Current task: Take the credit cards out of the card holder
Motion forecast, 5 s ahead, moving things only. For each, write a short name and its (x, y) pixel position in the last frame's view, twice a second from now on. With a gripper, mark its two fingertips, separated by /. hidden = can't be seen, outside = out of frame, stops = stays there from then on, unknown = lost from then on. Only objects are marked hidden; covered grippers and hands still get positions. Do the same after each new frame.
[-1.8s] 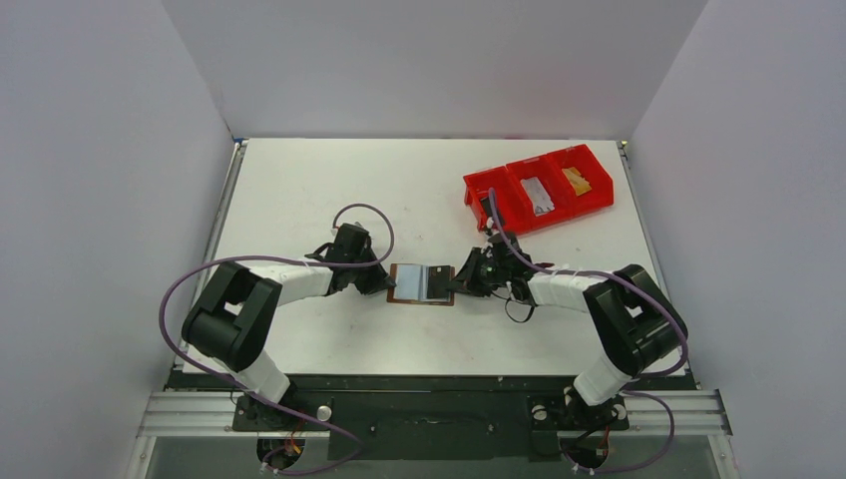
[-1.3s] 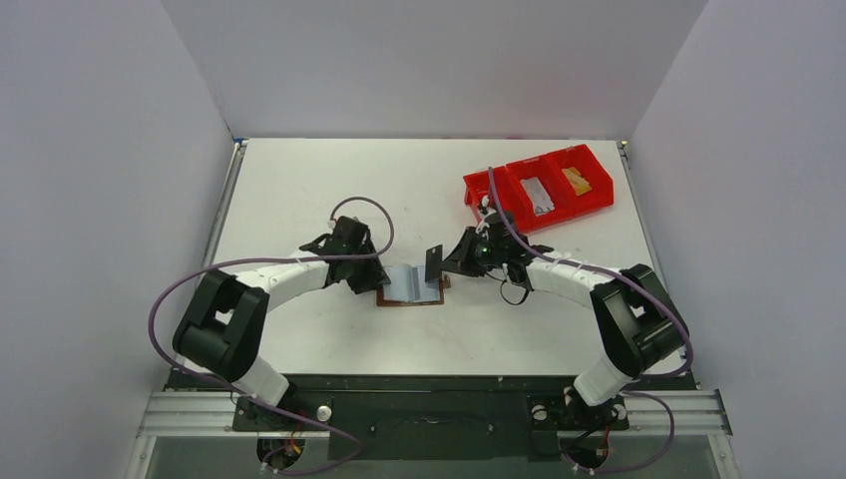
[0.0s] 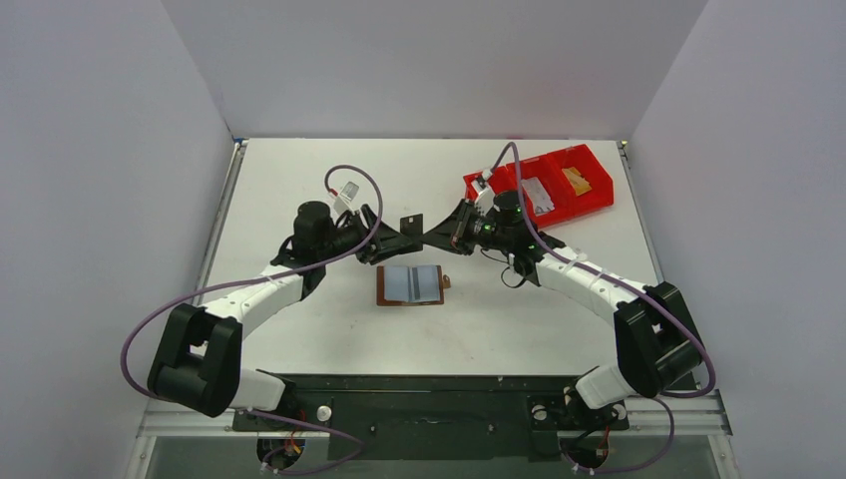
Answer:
black credit card: (411, 233) (411, 232) (412, 226) (423, 228) (443, 224) (483, 210) (493, 212) (492, 212) (492, 211) (492, 210) hidden
robot's left gripper: (406, 246)/(411, 241) (413, 242)/(413, 242) (414, 239)/(414, 239) (416, 242)/(416, 241) (396, 246)/(406, 239) (377, 264)/(390, 258) stops
robot's right gripper: (421, 238)/(421, 238) (417, 233)/(426, 242) (414, 217)/(416, 220) (414, 220)/(414, 220) (442, 215)/(442, 215) (503, 187)/(503, 187) (514, 185)/(514, 185) (505, 187)/(505, 187) (495, 192)/(495, 192) (487, 195)/(496, 192) (481, 182)/(495, 181)

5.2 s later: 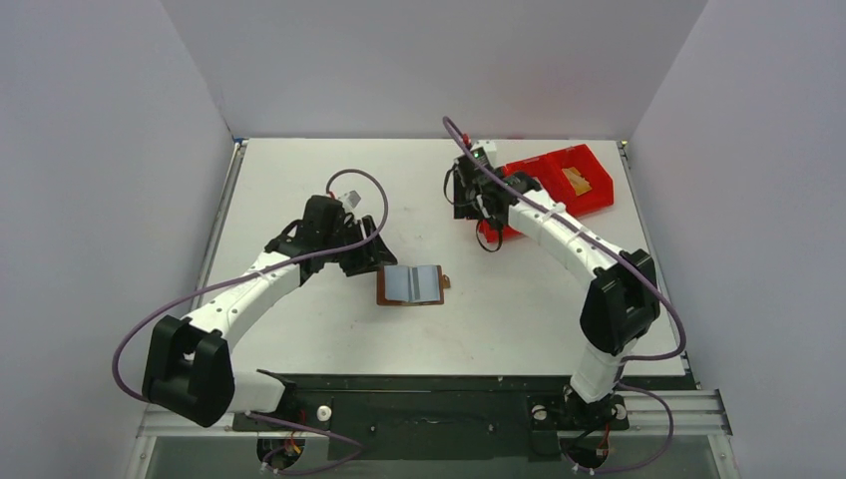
robot's left gripper: (381, 266)/(395, 260) (402, 272)/(405, 271) (411, 280)/(411, 280) (406, 287)/(406, 287) stops
robot's right gripper: (461, 211)/(474, 211) (430, 265)/(430, 265) (424, 276)/(424, 276) (427, 282)/(427, 282) (421, 284)/(421, 284) (411, 285)/(411, 285) (420, 278)/(428, 279) stops

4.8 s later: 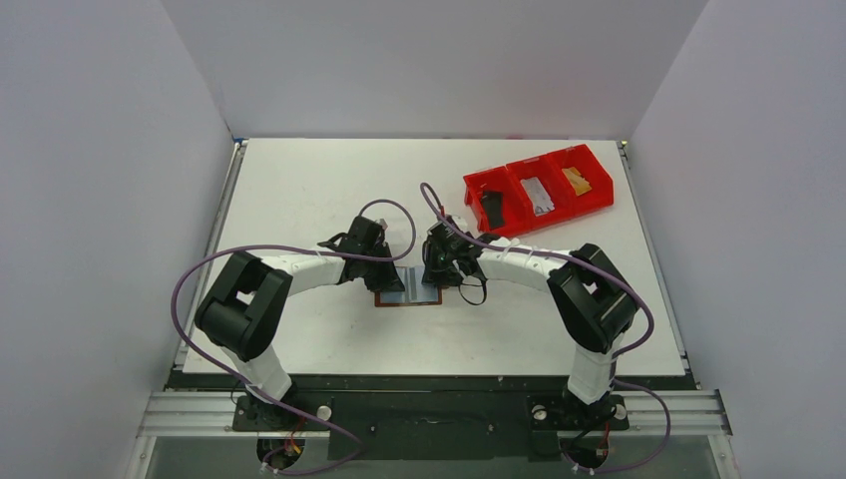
robot's left gripper: (403, 288)/(403, 288) (404, 288)/(404, 288) (404, 288)/(404, 288) (404, 288)/(404, 288) (396, 286)/(396, 286) (394, 290)/(394, 290) (393, 292)/(393, 292) (390, 291)/(390, 291) (386, 292)/(387, 292) (376, 287)/(376, 286) (376, 288)/(376, 288)
robot's right gripper: (423, 282)/(431, 284) (419, 285)/(427, 286) (405, 281)/(417, 284) (399, 278)/(412, 282) (398, 273)/(410, 278) (402, 267)/(409, 270) (403, 266)/(405, 267) (393, 268)/(401, 272) (390, 273)/(400, 277) stops

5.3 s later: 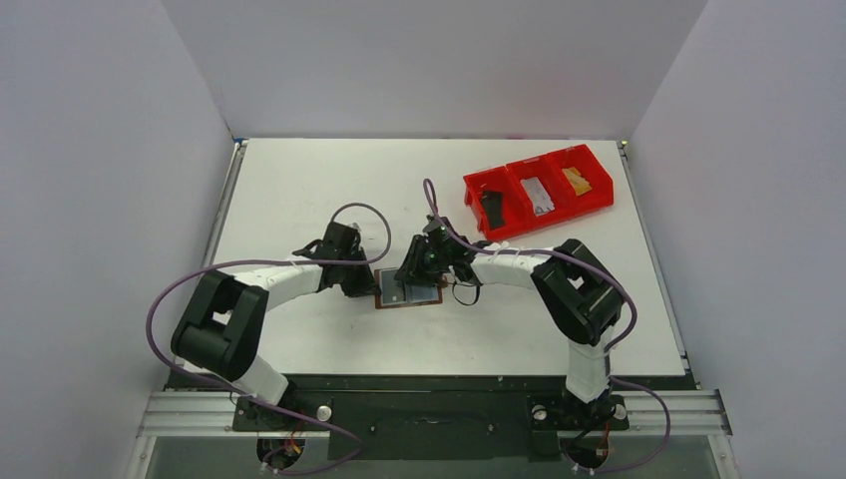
black credit card: (393, 286) (395, 285) (397, 283) (398, 282) (399, 281) (400, 280) (405, 279) (410, 279) (413, 279) (419, 279) (427, 279)
robot's right gripper: (396, 278)/(403, 281) (398, 279)/(404, 282) (400, 277)/(403, 279) (401, 278)/(403, 279) (404, 277)/(406, 279) (405, 277)/(405, 277) (413, 276)/(413, 276) (420, 276)/(420, 276) (424, 276)/(424, 276) (429, 276)/(429, 276) (433, 276)/(433, 276)

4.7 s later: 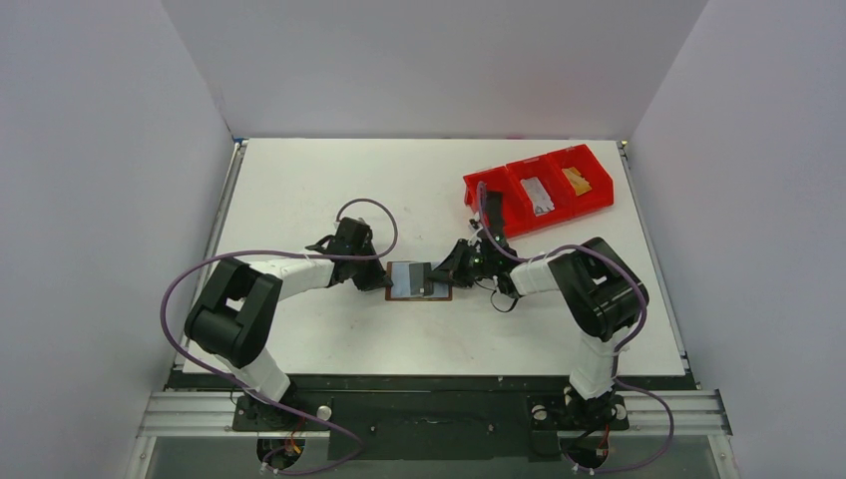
black credit card: (422, 279) (431, 279) (440, 279) (439, 273) (430, 261) (416, 245) (418, 241) (424, 237) (442, 233) (478, 219) (495, 212)
robot's left gripper: (390, 284)/(390, 284) (390, 284)/(390, 284) (382, 289)/(382, 289) (376, 281)/(385, 277) (397, 260)/(407, 254) (412, 253)/(414, 251) (414, 248)/(414, 248) (415, 245)/(416, 244) (400, 250)/(408, 244) (383, 263)/(394, 257) (382, 259)/(393, 254)
robot's right gripper: (431, 276)/(431, 276) (440, 276)/(440, 276) (448, 276)/(448, 276) (448, 266)/(448, 266) (436, 250)/(436, 250) (420, 239)/(420, 239) (420, 235)/(421, 237) (417, 234)/(417, 234) (445, 220)/(445, 220) (508, 190)/(508, 190) (512, 194)/(512, 194)

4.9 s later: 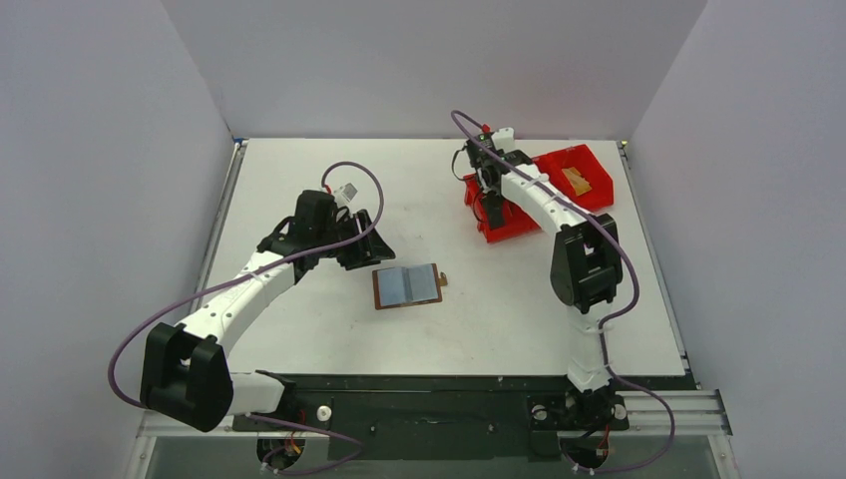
robot's left gripper: (382, 259)/(393, 254) (382, 259)/(393, 254) (382, 259)/(393, 253) (377, 257)/(389, 251) (338, 264)/(350, 255) (332, 270)/(344, 261) (335, 271)/(347, 262) (337, 272)/(349, 264) (349, 279)/(360, 272) (368, 288)/(369, 287) (373, 288)/(379, 284)
robot's right gripper: (512, 195)/(512, 195) (504, 195)/(509, 195) (487, 195)/(508, 194) (471, 179)/(500, 182) (403, 261)/(429, 258) (382, 290)/(405, 286) (381, 293)/(402, 289) (386, 291)/(398, 289) (393, 286)/(393, 286) stops

